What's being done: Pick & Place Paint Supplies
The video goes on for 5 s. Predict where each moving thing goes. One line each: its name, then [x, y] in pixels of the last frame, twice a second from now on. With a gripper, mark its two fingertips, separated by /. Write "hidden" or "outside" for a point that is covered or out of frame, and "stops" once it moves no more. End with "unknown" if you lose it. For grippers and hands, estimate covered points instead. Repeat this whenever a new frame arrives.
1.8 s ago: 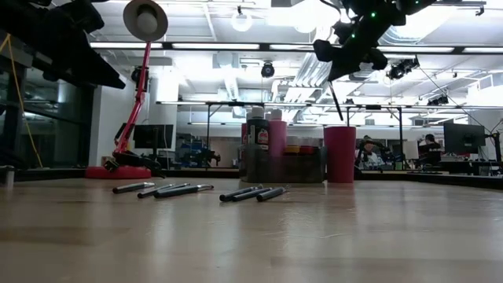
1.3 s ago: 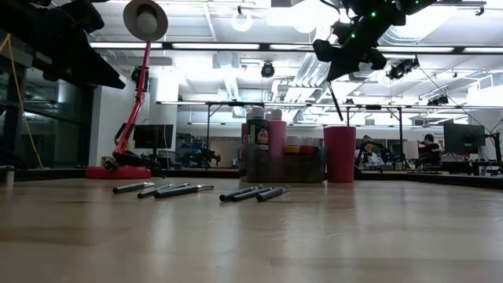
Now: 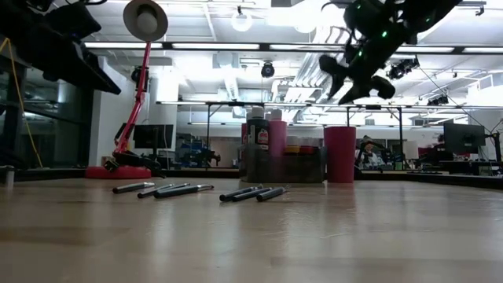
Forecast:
robot's left gripper: [119, 85]/[109, 82] [120, 80]/[108, 77] [118, 50]/[106, 40] [131, 56]/[118, 41] [133, 44]/[117, 27] [133, 50]/[116, 34] [129, 55]/[109, 39] [129, 55]/[109, 39] [128, 60]/[108, 45] [127, 62]/[108, 48] [128, 64]/[109, 49]
robot's right gripper: [328, 100]/[337, 104] [332, 66]/[340, 77] [377, 13]/[380, 32] outside outside outside outside outside outside outside outside

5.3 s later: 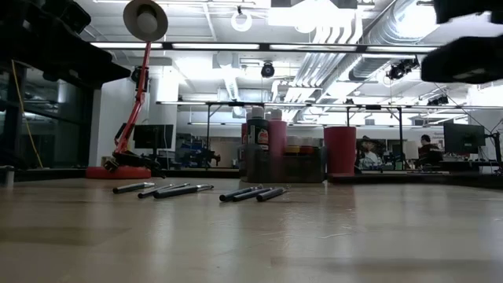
long black paintbrush: [444, 180] [394, 122] [345, 87] [341, 105] [352, 110] [348, 117] hidden hidden hidden hidden hidden
robot's left gripper: [128, 65]/[110, 49] [127, 69]/[109, 55] [127, 70]/[110, 56] stops
robot's right gripper: outside [462, 97]/[462, 97] [379, 78]/[379, 78] [371, 90]/[371, 90] [378, 89]/[378, 89] [370, 95]/[370, 95] [369, 95]/[365, 93] [374, 106]/[375, 101] [302, 88]/[317, 95] [287, 116]/[307, 121] [285, 168]/[308, 170]

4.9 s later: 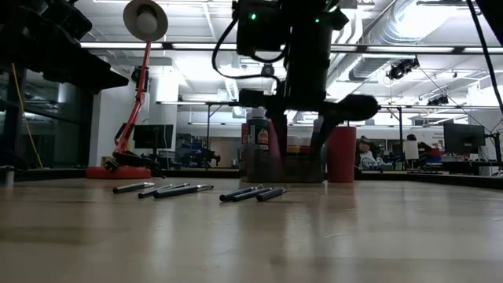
black paintbrush with silver ferrule: [273, 193] [274, 193] [276, 193] [281, 189] [289, 176] [300, 146] [325, 97] [341, 89] [340, 113] [338, 129] hidden
robot's left gripper: [126, 73]/[108, 59] [126, 73]/[108, 59] [126, 73]/[108, 59] [126, 74]/[108, 59] [126, 74]/[108, 59] [125, 74]/[107, 60] [124, 78]/[106, 64] [122, 83]/[103, 70] stops
robot's right gripper: [287, 162]/[310, 164] [284, 172]/[307, 174] [290, 188]/[313, 189] [295, 190]/[309, 190] [299, 189]/[299, 190] [313, 143]/[314, 143] [335, 70]/[335, 70] [344, 62]/[344, 62] [345, 92]/[345, 92] [335, 107]/[335, 107] [334, 117]/[341, 114]

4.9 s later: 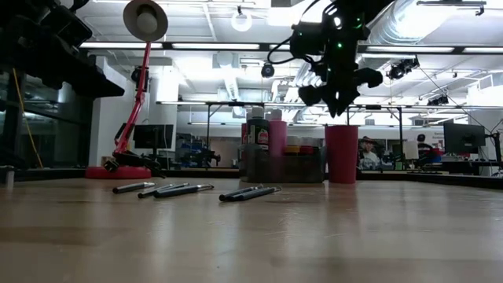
black paintbrush with silver ferrule: [259, 193] [259, 193] [259, 193] [259, 193] [259, 193] [259, 193] [259, 193] [265, 193] [274, 194] [286, 183] [319, 128]
robot's right gripper: [335, 116]/[339, 115] [321, 105]/[337, 106] [303, 98]/[322, 105] [273, 126]/[293, 135] [257, 138]/[272, 147] [270, 170]/[287, 176] [274, 180]/[291, 186] [275, 190]/[292, 196] [285, 195]/[289, 196] [292, 187]/[292, 187] [318, 110]/[318, 110]

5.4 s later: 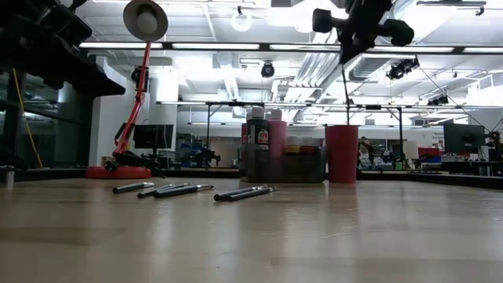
black paintbrush with silver ferrule: [345, 84] [341, 98] [337, 111] [334, 122] hidden hidden hidden hidden hidden hidden hidden
robot's left gripper: [122, 83]/[104, 70] [125, 82]/[109, 74] [128, 81]/[114, 74] [127, 83]/[114, 76] [126, 86]/[113, 79] [137, 77]/[123, 68] [161, 77]/[158, 62] [147, 145]/[163, 126] [146, 162]/[168, 155] [139, 181]/[165, 180] [137, 185]/[151, 185]
robot's right gripper: [342, 63]/[342, 63] [338, 66]/[338, 66] [329, 87]/[329, 87] [331, 104]/[331, 104] [337, 106]/[347, 105] [339, 72]/[357, 77] [361, 40]/[376, 47] [370, 43]/[383, 48] stops

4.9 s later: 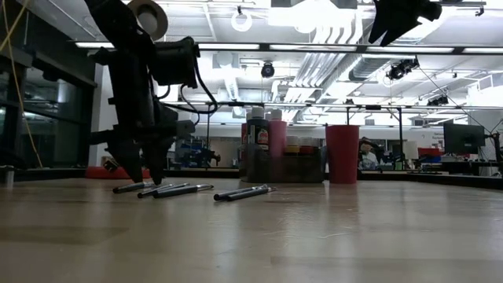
black paintbrush with wide bristles: [134, 187] [135, 187] [109, 187] [95, 189] [93, 189] [93, 189] [92, 190] [88, 191] [111, 156] [140, 112] hidden
robot's left gripper: [137, 184]/[154, 184] [139, 184]/[144, 184] [97, 163]/[114, 164] [81, 153]/[71, 142] [68, 153]/[29, 152] [67, 173]/[25, 175] [49, 189]/[8, 193] [37, 191]/[27, 192] [38, 183]/[38, 183] [127, 108]/[127, 108] [231, 0]/[231, 0]
robot's right gripper: [371, 44]/[382, 47] [371, 44]/[382, 47] [372, 45]/[383, 47] [377, 47]/[387, 49] [377, 47]/[387, 49] [376, 47]/[387, 49] [376, 47]/[387, 49] [376, 47]/[387, 49] [376, 47]/[386, 49] [357, 24]/[363, 37] outside

